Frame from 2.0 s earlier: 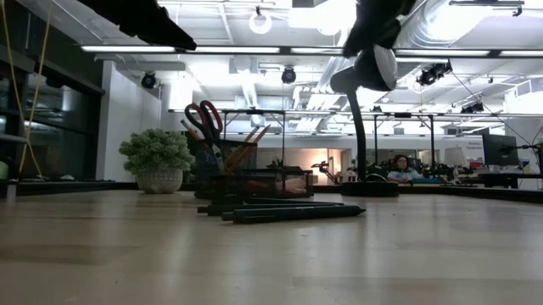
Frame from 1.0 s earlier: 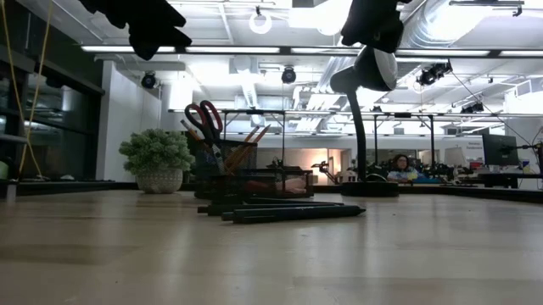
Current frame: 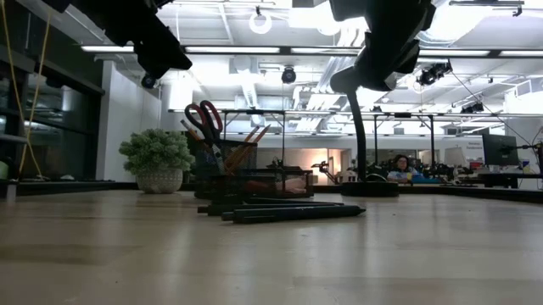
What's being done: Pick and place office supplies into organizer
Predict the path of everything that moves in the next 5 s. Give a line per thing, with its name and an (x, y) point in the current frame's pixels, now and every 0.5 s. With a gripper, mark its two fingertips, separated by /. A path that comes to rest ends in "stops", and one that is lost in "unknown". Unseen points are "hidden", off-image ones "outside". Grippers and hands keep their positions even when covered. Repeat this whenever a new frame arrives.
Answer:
robot's left gripper: (191, 65)/(180, 49) (189, 62)/(175, 45) (189, 63)/(175, 47) (189, 63)/(175, 47) (190, 64)/(176, 50) (191, 64)/(177, 50) (169, 46)/(152, 35) (153, 58)/(133, 47) (176, 67)/(158, 59) (177, 77)/(159, 70) (180, 98)/(163, 93)
robot's right gripper: (369, 85)/(369, 88) (365, 87)/(365, 89) (383, 86)/(383, 88) (398, 85)/(397, 86) (370, 38)/(370, 39) (380, 72)/(380, 74) (380, 64)/(380, 66) (396, 54)/(396, 56) (401, 45)/(401, 47) (410, 51)/(409, 55) (398, 85)/(397, 95)

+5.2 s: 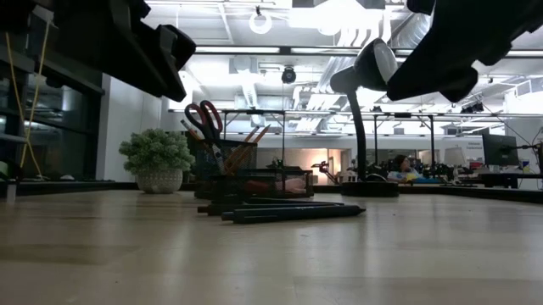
robot's left gripper: (187, 100)/(171, 96) (187, 100)/(173, 97) (180, 111)/(166, 107) (176, 111)/(162, 106) (153, 122)/(139, 114) (154, 120)/(139, 113) (189, 93)/(177, 85) (198, 89)/(187, 83) (193, 94)/(180, 90) (183, 106)/(168, 104) (176, 114)/(161, 112)
robot's right gripper: (391, 88)/(389, 97) (388, 93)/(386, 101) (404, 105)/(400, 109) (405, 100)/(404, 101) (393, 101)/(392, 102) (402, 102)/(402, 104) (401, 107)/(401, 107) (354, 133)/(354, 133) (375, 182)/(369, 182) (359, 193)/(341, 190) (364, 217)/(345, 213)

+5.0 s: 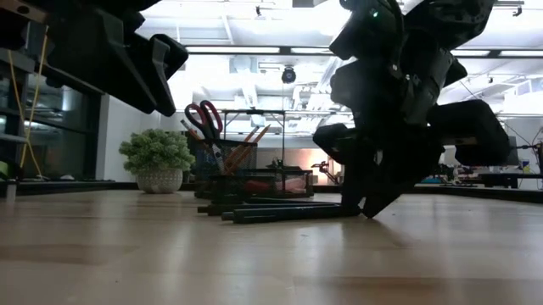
black pen: (294, 213) (299, 214) (291, 197) (266, 155) (247, 77) (232, 26) hidden hidden hidden hidden hidden
robot's left gripper: (176, 114)/(161, 112) (178, 114)/(163, 112) (170, 114)/(152, 112) (161, 101)/(141, 96) (164, 40)/(156, 36) outside outside outside outside outside outside
robot's right gripper: (364, 217)/(345, 213) (363, 220)/(358, 219) (358, 213)/(355, 213) (319, 162)/(317, 161) (287, 105)/(286, 105) (259, 31)/(259, 33) outside outside outside outside outside

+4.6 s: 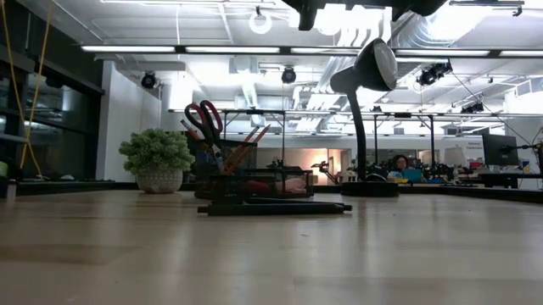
black pen: hidden hidden hidden hidden hidden (234, 34) (241, 111) (232, 130) (231, 138) (227, 144) (221, 151)
robot's left gripper: outside outside outside outside outside (238, 18)/(240, 17) (252, 86)/(254, 86) (246, 103)/(248, 103) (244, 112)/(245, 113) (246, 111)/(248, 111) (244, 112)/(251, 111)

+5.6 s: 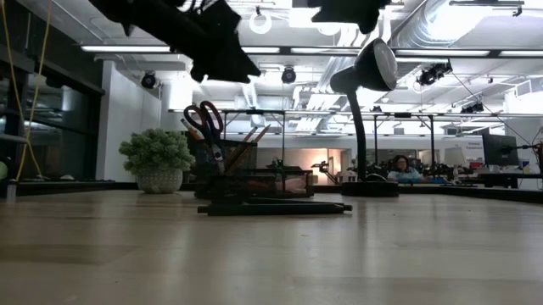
black pen: (296, 204) (296, 204) (296, 204) (296, 204) (296, 204) (296, 204) (294, 203) (291, 199) (281, 195) (273, 202) (275, 202)
robot's left gripper: (249, 80)/(258, 75) (248, 56)/(252, 44) (246, 17)/outside outside outside outside outside outside outside outside outside
robot's right gripper: (306, 2)/(308, 16) (299, 102)/(306, 113) (305, 165)/(317, 175) (309, 194)/(321, 193) (306, 196)/(318, 196) (314, 213)/(323, 211) (315, 212)/(317, 212) (313, 212)/(314, 212) (305, 191)/(306, 191) (293, 182)/(293, 182) (285, 182)/(293, 186)

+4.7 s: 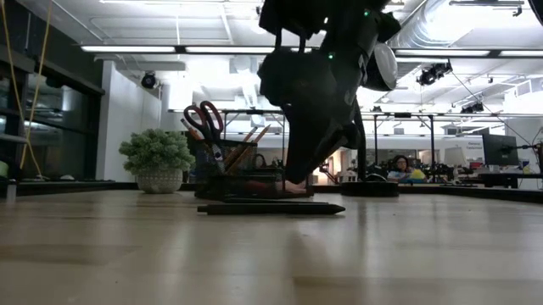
black pen: (275, 202) (275, 202) (275, 202) (275, 202) (275, 202) (273, 202) (254, 174) (237, 127) (228, 79) (220, 32) (210, 0)
robot's right gripper: (288, 180)/(291, 182) (293, 187)/(300, 190) (296, 206)/(303, 207) (294, 205)/(301, 205) (297, 218)/(304, 218) (306, 235)/(307, 234) (270, 184)/(270, 184) (250, 119)/(251, 119) (262, 90)/(263, 90) (246, 57)/(247, 58) outside

